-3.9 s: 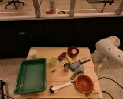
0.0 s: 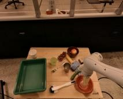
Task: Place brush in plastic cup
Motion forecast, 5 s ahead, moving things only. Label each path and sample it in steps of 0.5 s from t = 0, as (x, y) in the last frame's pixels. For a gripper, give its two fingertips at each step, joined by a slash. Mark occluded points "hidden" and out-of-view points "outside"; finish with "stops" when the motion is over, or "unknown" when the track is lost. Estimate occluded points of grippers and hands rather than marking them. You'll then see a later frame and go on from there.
robot's right gripper: (85, 85)/(80, 71) (84, 85)/(80, 71) (84, 85)/(80, 72) (83, 85)/(79, 71) (79, 87)/(73, 73) (75, 90)/(68, 76) (72, 93)/(64, 79) (70, 95)/(62, 81) (68, 95)/(61, 81) (65, 91)/(62, 84) (64, 88)/(64, 87)

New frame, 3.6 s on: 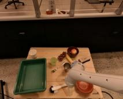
white dish brush: (61, 87) (61, 87) (62, 87) (62, 87) (61, 87) (61, 86) (61, 83) (61, 79) (61, 76) (62, 73) (62, 69)
robot's right gripper: (69, 95)/(62, 82) (68, 95)/(61, 82) (65, 90)/(62, 85) (64, 88)/(64, 87) (64, 86)/(64, 86) (64, 85)/(63, 84) (65, 81)/(64, 80) (65, 77)/(65, 77) (65, 74)/(65, 73) (65, 71)/(65, 70) (65, 67)/(65, 67)

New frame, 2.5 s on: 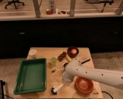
white dish brush: (61, 86) (61, 83) (61, 79) (61, 76) (62, 73) (62, 69) (62, 66) (62, 63) (62, 59) (63, 56) (61, 55)
robot's right gripper: (64, 85)/(63, 84) (65, 81)/(64, 80) (65, 77)/(65, 77) (65, 74)/(65, 73) (65, 71)/(65, 70) (65, 67)/(65, 67) (65, 64)/(65, 64) (66, 61)/(65, 60) (65, 58)/(65, 58) (65, 56)/(64, 56) (63, 55)/(63, 55)

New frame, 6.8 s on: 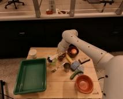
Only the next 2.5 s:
white dish brush: (56, 56) (55, 56) (53, 56) (52, 57) (51, 58) (51, 58)
robot's right gripper: (58, 56)/(58, 55) (57, 55)/(57, 55) (56, 56)/(55, 55) (54, 57)/(53, 56) (52, 58)/(51, 58) (52, 59)/(51, 59)

